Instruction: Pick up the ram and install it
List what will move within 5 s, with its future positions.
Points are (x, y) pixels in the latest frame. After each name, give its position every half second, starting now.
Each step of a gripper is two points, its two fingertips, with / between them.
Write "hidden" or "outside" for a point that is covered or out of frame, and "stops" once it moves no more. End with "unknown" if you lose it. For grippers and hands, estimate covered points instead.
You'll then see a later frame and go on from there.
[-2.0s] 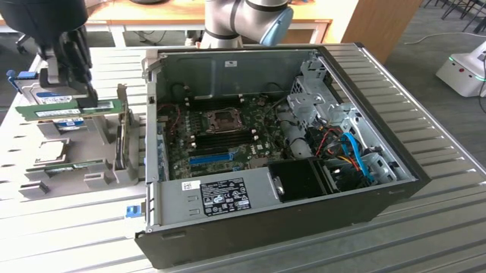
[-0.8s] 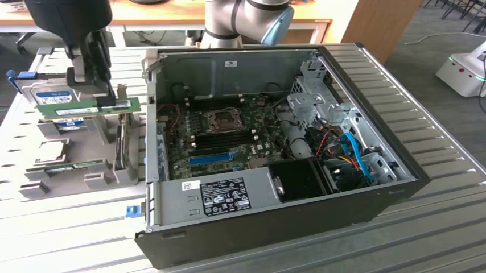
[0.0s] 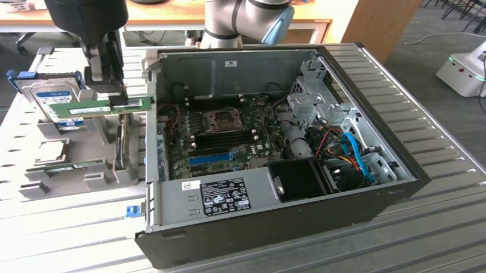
green RAM stick: (102, 107) (110, 107) (118, 106) (127, 106) (137, 105) (147, 104) (159, 103) (169, 103) (178, 102) (188, 101) (197, 100)
black robot gripper: (118, 105)/(119, 101) (126, 104)/(127, 100) (134, 104)/(135, 100) (143, 103)/(144, 100) (153, 102)/(154, 99) (164, 101)/(165, 98) (175, 100)/(176, 97) (186, 100)/(186, 96) (195, 99)/(195, 95) (205, 99)/(205, 95) (214, 98)/(214, 94)

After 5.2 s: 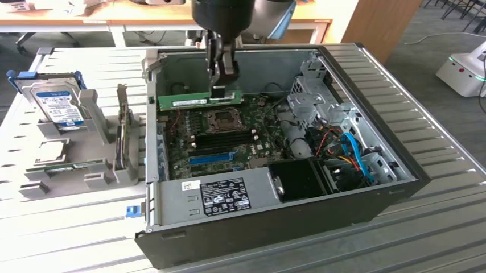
green RAM stick: (200, 100) (209, 100) (217, 99) (224, 98) (231, 98) (231, 98) (231, 97) (230, 94) (229, 91) (228, 88) (227, 85)
black robot gripper: (218, 98)/(218, 94) (226, 97)/(226, 93) (234, 97)/(234, 93) (241, 96)/(241, 92) (248, 96)/(248, 92) (249, 95)/(248, 91) (249, 94)/(248, 90) (248, 91)/(247, 87) (246, 88)/(246, 85) (245, 85)/(244, 82) (244, 82)/(243, 79)

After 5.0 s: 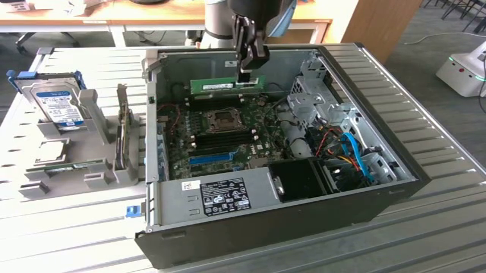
green RAM stick: (227, 85) (226, 83) (226, 83) (226, 85) (226, 88) (226, 90) (226, 92) (226, 94) (226, 96) (226, 98) (226, 100)
black robot gripper: (244, 82)/(243, 79) (243, 80)/(242, 77) (243, 80)/(242, 77) (243, 82)/(242, 79) (242, 85)/(241, 82) (242, 87)/(241, 84) (242, 89)/(241, 86) (242, 92)/(241, 89) (241, 94)/(241, 91) (241, 96)/(241, 93) (241, 98)/(240, 95)

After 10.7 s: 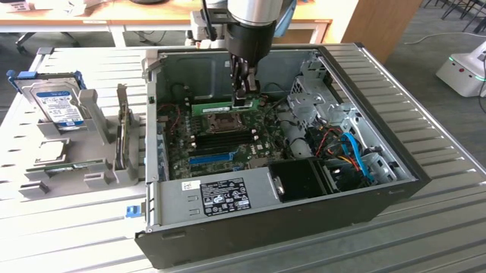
green RAM stick: (226, 108) (225, 111) (225, 114) (225, 117) (224, 120) (224, 122) (223, 124) (223, 127) stops
black robot gripper: (239, 106)/(238, 103) (239, 109)/(238, 106) (239, 112)/(238, 109) (238, 115)/(237, 112) (238, 118)/(237, 114) (237, 119)/(236, 116) (237, 122)/(236, 119) (236, 125)/(235, 122) stops

